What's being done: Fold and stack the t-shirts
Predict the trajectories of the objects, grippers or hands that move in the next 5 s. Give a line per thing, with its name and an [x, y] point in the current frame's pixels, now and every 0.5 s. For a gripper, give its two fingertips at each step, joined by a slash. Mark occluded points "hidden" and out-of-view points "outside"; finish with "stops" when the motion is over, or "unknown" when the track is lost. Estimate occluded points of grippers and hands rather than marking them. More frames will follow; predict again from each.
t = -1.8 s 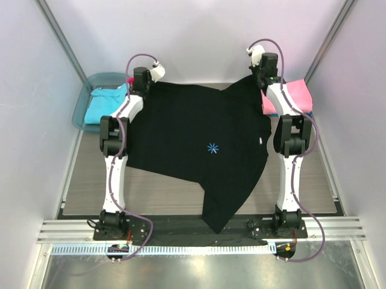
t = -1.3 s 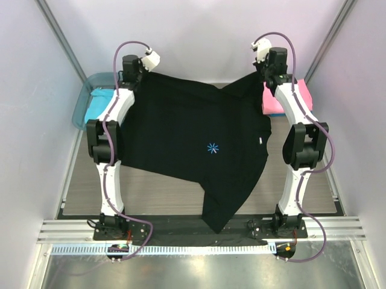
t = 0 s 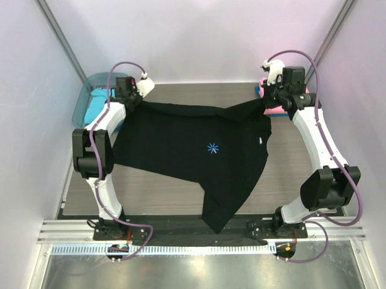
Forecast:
black t-shirt with blue star: [201, 150] [201, 153] [201, 153] [201, 153] [201, 153] [201, 153] [201, 153] [201, 153] [199, 154] [195, 158] [194, 159]
robot's left gripper: [131, 100]/[131, 100] [127, 110]/[127, 110] [126, 121]/[126, 121] [125, 121]/[128, 125] [138, 103]/[143, 108] [140, 128]/[144, 131] [154, 155]/[157, 159] [156, 164]/[159, 167] [154, 169]/[157, 173] [150, 177]/[153, 180] [147, 184]/[149, 187]
robot's right gripper: [264, 100]/[264, 100] [263, 113]/[263, 113] [258, 125]/[258, 125] [255, 128]/[255, 128] [254, 127]/[254, 127] [253, 119]/[253, 119] [252, 120]/[252, 120] [254, 116]/[254, 116] [254, 113]/[254, 113] [251, 105]/[251, 105] [251, 101]/[251, 101]

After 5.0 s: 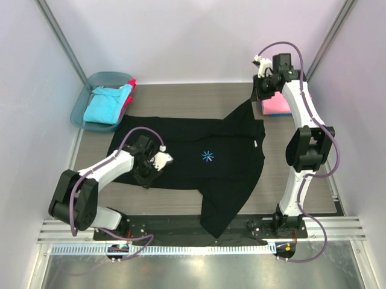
robot's left gripper: [146, 184]/[149, 187] [118, 133]/[126, 135] [122, 143]/[127, 141] [121, 143]/[126, 142] [122, 145]/[127, 145] [122, 153]/[127, 153] [123, 159]/[129, 159] [124, 163]/[129, 163] [124, 166]/[129, 167] [119, 149]/[126, 150] [113, 134]/[121, 136]
robot's right gripper: [251, 100]/[251, 100] [252, 103]/[252, 103] [254, 117]/[254, 117] [243, 135]/[243, 135] [239, 149]/[240, 148] [252, 130]/[258, 128] [262, 122]/[269, 122] [261, 127]/[265, 127] [263, 117]/[263, 117] [258, 111]/[263, 110] [250, 97]/[256, 93]

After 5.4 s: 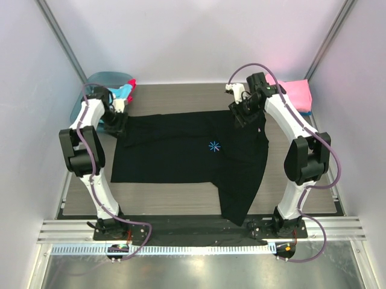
robot's left gripper: [118, 137]/[126, 138] [124, 142]/[128, 142] [127, 146]/[130, 146] [129, 149]/[129, 149] [122, 140]/[122, 140] [115, 144]/[118, 145] [121, 148]/[125, 149] [127, 147]/[128, 147] [123, 143]/[123, 143] [119, 150]/[119, 150] [113, 145]/[119, 149]
robot's right gripper: [236, 127]/[241, 123] [235, 127]/[241, 123] [235, 129]/[240, 125] [234, 129]/[240, 125] [237, 157]/[241, 153] [239, 177]/[242, 172] [243, 180]/[245, 175] stops

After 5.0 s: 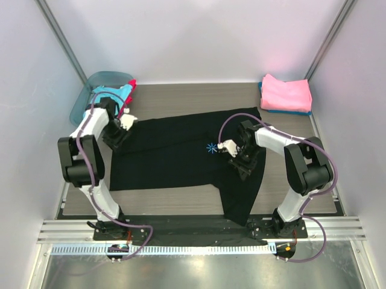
robot's left gripper: [115, 150]/[119, 153] [128, 144]/[129, 145] [129, 154]/[130, 154] [129, 155]/[130, 156] [128, 154]/[129, 155] stops
robot's right gripper: [244, 180]/[246, 175] [241, 167]/[243, 162] [241, 165]/[243, 161] [249, 178]/[251, 174] [252, 190]/[254, 185] [245, 162]/[246, 156] [234, 157]/[235, 152] [220, 156]/[221, 151] [223, 153]/[224, 149] [228, 148]/[230, 143] [227, 141]/[229, 135]

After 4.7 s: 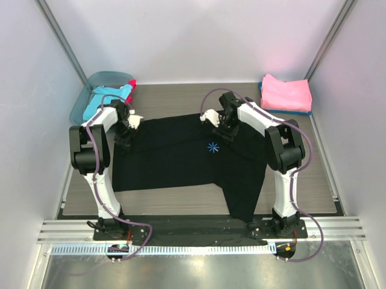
black t-shirt with blue star: [198, 156] [198, 156] [198, 156] [198, 156] [198, 158] [199, 162] [199, 165] stops
robot's left gripper: [129, 152]/[130, 152] [130, 152]/[130, 152] [129, 146]/[131, 147] [125, 118]/[130, 120] [130, 149]/[134, 150] [128, 159]/[132, 160] [120, 118]/[128, 121] [123, 127]/[129, 130] [121, 127]/[128, 130] [120, 128]/[127, 132] [128, 130]/[135, 134]
robot's right gripper: [227, 143]/[229, 138] [227, 142]/[230, 134] [225, 135]/[227, 128] [240, 106]/[246, 101] [247, 135]/[253, 131] [254, 151]/[260, 147] [258, 123]/[264, 118] [264, 121]/[271, 119] [262, 122]/[269, 120] [264, 123]/[267, 122] [268, 123]/[269, 123]

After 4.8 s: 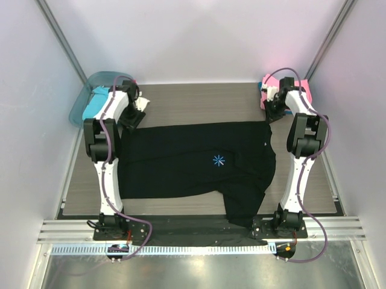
black t-shirt with blue star: [201, 164] [203, 164] [203, 164] [204, 164] [206, 160] [209, 154] [208, 143] [214, 140] [221, 150] [218, 157] [208, 150]
robot's left gripper: [126, 130]/[133, 134] [128, 128]/[135, 132] [128, 124]/[135, 128] [129, 126]/[134, 129] [134, 129]/[134, 129] [128, 120]/[128, 120] [106, 116]/[106, 116] [75, 115]/[75, 115] [36, 103]/[36, 103] [65, 93]/[65, 94] [120, 113]/[120, 113]
robot's right gripper: [267, 123]/[268, 123] [268, 124]/[269, 124] [270, 124]/[271, 124] [271, 124]/[272, 124] [273, 125]/[274, 125] [282, 108]/[282, 108] [308, 98]/[308, 98] [343, 107]/[343, 107] outside [364, 93]/[364, 93] [287, 110]/[287, 110]

